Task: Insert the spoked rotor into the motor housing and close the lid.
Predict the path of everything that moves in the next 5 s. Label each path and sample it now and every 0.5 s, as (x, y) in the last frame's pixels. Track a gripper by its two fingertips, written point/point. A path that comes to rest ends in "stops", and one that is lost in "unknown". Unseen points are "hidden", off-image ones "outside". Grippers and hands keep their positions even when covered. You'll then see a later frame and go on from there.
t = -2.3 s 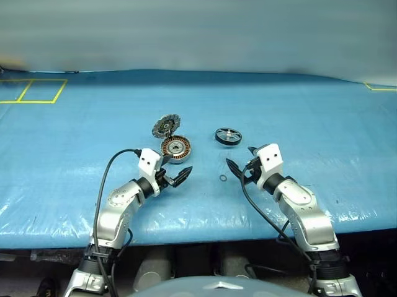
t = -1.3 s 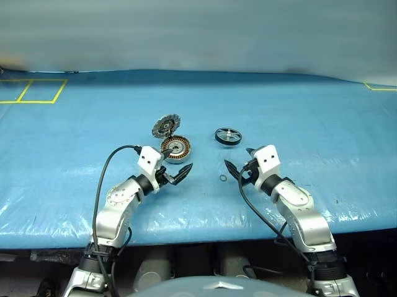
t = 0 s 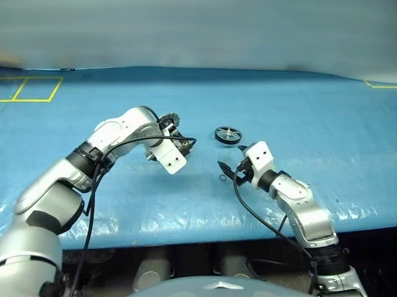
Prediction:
left gripper: (184, 140)/(170, 153) (185, 142)/(172, 153) (186, 145)/(173, 153) (187, 147)/(173, 153) (189, 153)/(168, 150) (187, 151)/(170, 152) (184, 148)/(172, 153) (182, 145)/(171, 153) (181, 142)/(170, 152) (182, 140)/(172, 152) (184, 142)/(173, 152)

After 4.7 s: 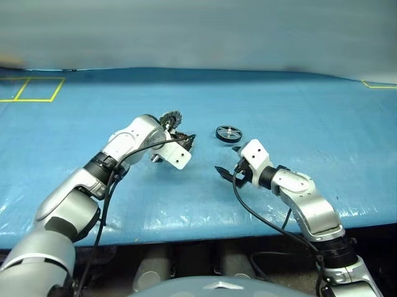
motor housing with copper coils: (177, 147) (177, 147) (177, 147) (176, 147) (176, 148) (190, 161) (198, 171) (199, 176) stops
round motor lid with circuit board: (169, 122) (169, 122) (169, 122) (167, 122) (169, 124) (184, 134) (191, 142) (195, 148) (199, 149) stops
left gripper: (183, 140)/(174, 152) (184, 143)/(172, 153) (185, 145)/(171, 153) (187, 148)/(166, 150) (176, 145)/(166, 152) (189, 158)/(180, 165) (197, 168)/(187, 175) (198, 173)/(187, 181) (197, 171)/(183, 186) (188, 168)/(177, 201) (184, 161)/(191, 190)
right gripper: (215, 166)/(232, 148) (217, 168)/(234, 150) (216, 168)/(233, 149) (216, 166)/(233, 148) (224, 163)/(243, 146) (231, 163)/(252, 150) (230, 163)/(252, 150) (229, 163)/(251, 151) (228, 164)/(249, 151) (226, 168)/(247, 156) (221, 173)/(241, 161)

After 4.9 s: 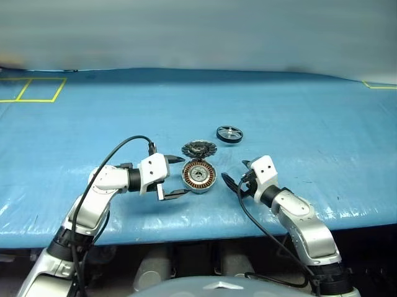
small metal washer: (225, 176) (225, 176) (225, 176) (226, 175) (222, 175) (209, 174) (198, 173) stops
left gripper: (185, 160)/(190, 190) (181, 165)/(194, 190) (184, 168)/(199, 194) (186, 167)/(200, 193) (186, 168)/(201, 194) (185, 170)/(199, 195) stops
right gripper: (221, 173)/(242, 161) (219, 175)/(239, 163) (221, 179)/(234, 171) (222, 177)/(230, 172) (218, 176)/(223, 172) (207, 176)/(212, 170) (196, 175)/(202, 169) (196, 176)/(201, 169) (194, 176)/(202, 169) (196, 173)/(198, 169) (197, 173)/(198, 170)

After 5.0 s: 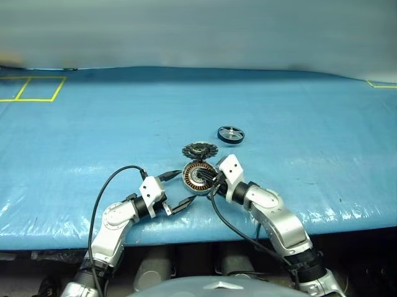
left gripper: (182, 171)/(197, 196) (182, 171)/(196, 196) (182, 171)/(196, 196) (181, 171)/(196, 196) (181, 171)/(195, 196) (180, 171)/(195, 196) (180, 171)/(195, 196) (179, 171)/(194, 195) (177, 170)/(192, 194) (177, 168)/(191, 192) (174, 170)/(190, 192)
right gripper: (197, 173)/(198, 170) (196, 173)/(198, 170) (196, 172)/(197, 169) (195, 173)/(197, 170) (195, 174)/(196, 171) (195, 175)/(196, 172) (195, 176)/(196, 173) (199, 175)/(200, 172) (220, 163)/(222, 161) (242, 139)/(244, 135) (234, 140)/(238, 134)

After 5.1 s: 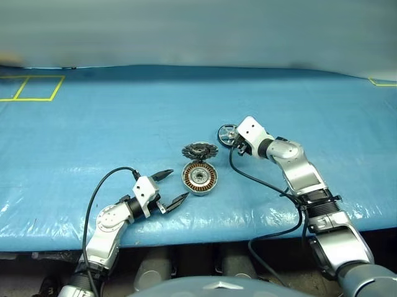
spoked rotor with black rim: (231, 136) (230, 137) (228, 136) (232, 137) (247, 146) (238, 172) (221, 172) (204, 172) (199, 174) stops
right gripper: (233, 140)/(237, 134) (230, 144)/(236, 138) (229, 143)/(234, 138) (234, 143)/(238, 140) (249, 154)/(253, 151) (241, 181)/(244, 177) (224, 180)/(228, 177) (208, 179)/(212, 176) (205, 179)/(212, 173) (202, 177)/(210, 171) (211, 162)/(217, 157)

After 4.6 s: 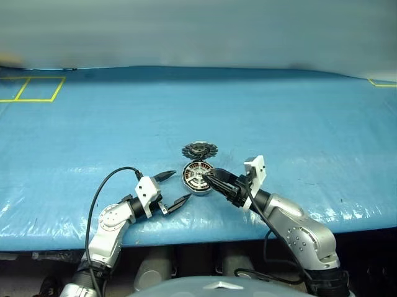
round motor lid with circuit board: (200, 150) (200, 150) (200, 150) (200, 150) (199, 151) (197, 164) (196, 174) stops
left gripper: (176, 171)/(192, 194) (176, 171)/(191, 193) (176, 171)/(191, 193) (174, 172)/(189, 193) (173, 172)/(188, 194) (169, 173)/(185, 194) (167, 173)/(183, 194) (166, 173)/(183, 193) (165, 170)/(181, 191) stops
right gripper: (202, 175)/(210, 169) (214, 159)/(219, 154) (226, 142)/(229, 139) (229, 149)/(231, 147) (214, 141)/(217, 139) (199, 156)/(201, 153) (191, 173)/(194, 170) (187, 177)/(193, 172) (187, 175)/(204, 160) (185, 181)/(202, 162) (184, 181)/(201, 161)

